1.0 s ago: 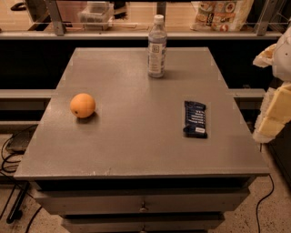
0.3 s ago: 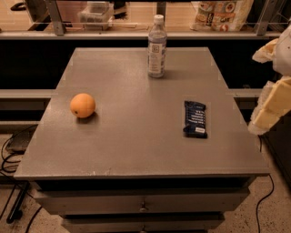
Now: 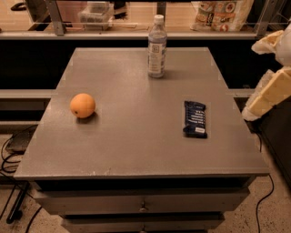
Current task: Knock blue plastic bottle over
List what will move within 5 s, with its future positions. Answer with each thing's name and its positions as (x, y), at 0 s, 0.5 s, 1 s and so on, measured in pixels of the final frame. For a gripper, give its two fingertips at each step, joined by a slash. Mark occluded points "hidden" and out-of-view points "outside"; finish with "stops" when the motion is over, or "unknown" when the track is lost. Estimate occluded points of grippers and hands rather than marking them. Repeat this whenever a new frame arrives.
clear plastic water bottle: (157, 47) (157, 47) (157, 47) (157, 47) (157, 47) (157, 47) (157, 47) (157, 47) (155, 47) (151, 46) (152, 39)
white gripper with yellow fingers: (247, 116)/(254, 48) (233, 95)/(244, 33) (227, 92)/(242, 32) (214, 86)/(234, 32) (190, 75)/(216, 29) (175, 68)/(201, 26) (167, 66)/(192, 26) (154, 60)/(179, 23) (139, 51)/(159, 26) (137, 46)/(148, 28) (138, 42)/(146, 23)

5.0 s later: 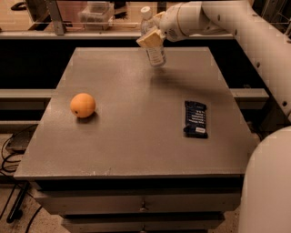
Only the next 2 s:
clear plastic water bottle: (152, 39) (156, 37) (156, 44) (152, 56) (149, 67)
white gripper with yellow fingers: (138, 42)/(146, 23) (142, 45)/(146, 23) (142, 56)/(146, 29) (139, 71)/(145, 37) (136, 86)/(144, 46)

